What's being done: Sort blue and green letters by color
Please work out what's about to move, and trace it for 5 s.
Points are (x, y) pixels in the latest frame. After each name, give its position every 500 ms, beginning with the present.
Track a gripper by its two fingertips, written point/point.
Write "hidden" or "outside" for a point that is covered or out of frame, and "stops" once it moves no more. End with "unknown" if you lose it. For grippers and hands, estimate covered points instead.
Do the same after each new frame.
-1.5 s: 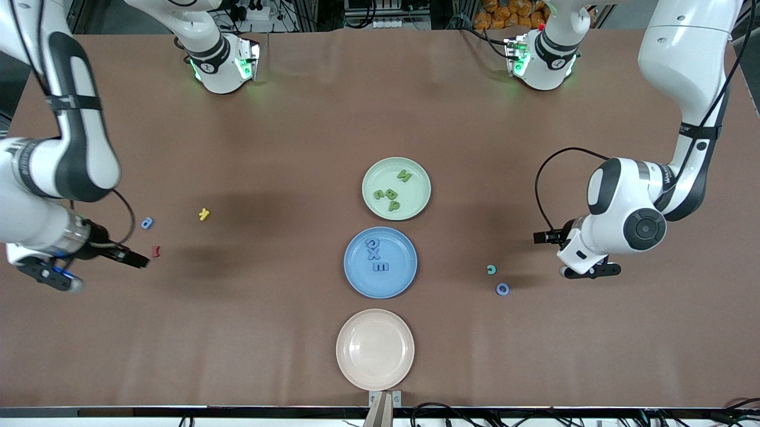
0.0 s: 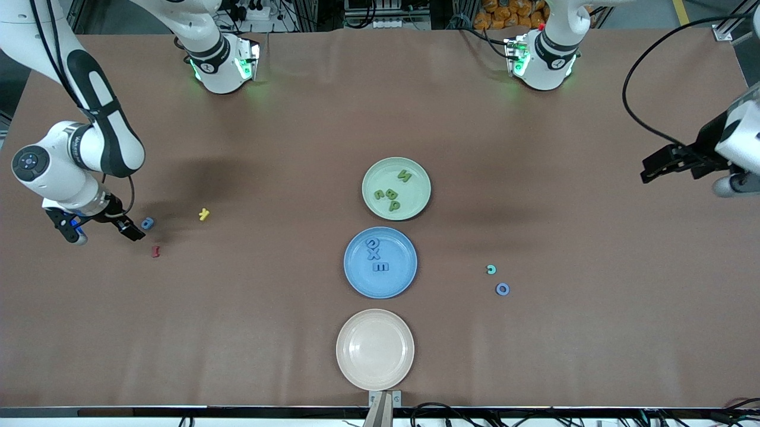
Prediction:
small blue letter: (147, 223) (147, 223) (147, 223) (150, 223) (154, 230) (173, 244) (213, 257) (287, 257) (345, 249) (380, 242) (386, 249)
robot's left gripper: (645, 180)/(691, 175) (649, 167)/(700, 164) (617, 155)/(669, 156) (585, 155)/(636, 157) (575, 153)/(625, 155) stops
robot's right gripper: (123, 215)/(140, 236) (130, 212)/(147, 232) (137, 214)/(152, 232) (143, 222)/(148, 229) (150, 229)/(155, 235) (159, 242)/(164, 248) (205, 257)/(210, 264) (282, 260)/(289, 265) (338, 255)/(347, 258) (371, 250)/(383, 252) (350, 258)/(379, 264)

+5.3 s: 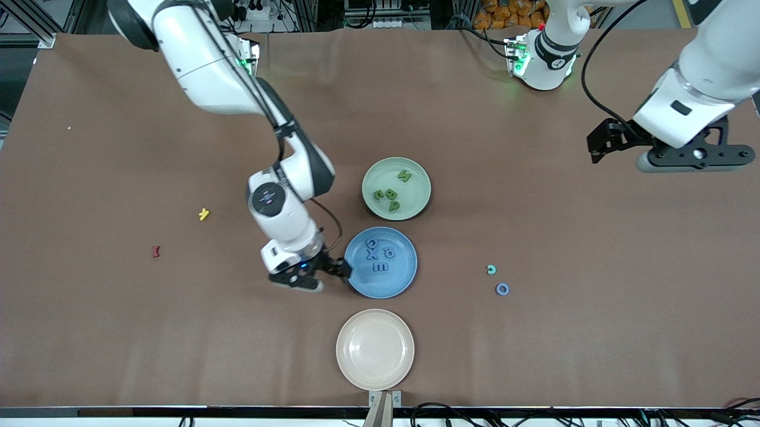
robot's left gripper: (594, 160)/(646, 159) (606, 162)/(658, 160) (637, 164)/(686, 161) (647, 162)/(697, 158) (669, 152)/(721, 152) (639, 149)/(692, 153) stops
robot's right gripper: (315, 274)/(346, 280) (226, 285)/(259, 288) (142, 280)/(178, 282) (67, 249)/(110, 250) (17, 189)/(69, 191) outside/(40, 159) outside/(27, 158) outside/(50, 177) (21, 171)/(74, 178) (34, 179)/(85, 185) (28, 176)/(80, 183)

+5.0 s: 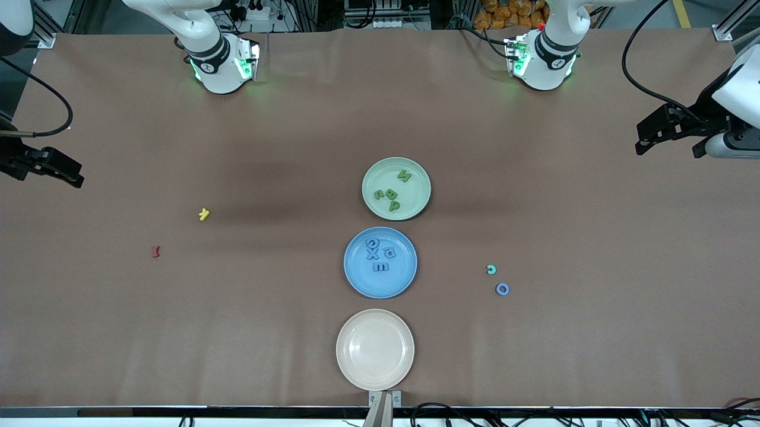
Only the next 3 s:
robot's right gripper: (28, 176)/(79, 183) (27, 177)/(79, 183) (27, 177)/(78, 184) (42, 178)/(89, 183) (52, 169)/(98, 173) (64, 172)/(109, 174) (68, 172)/(112, 173)

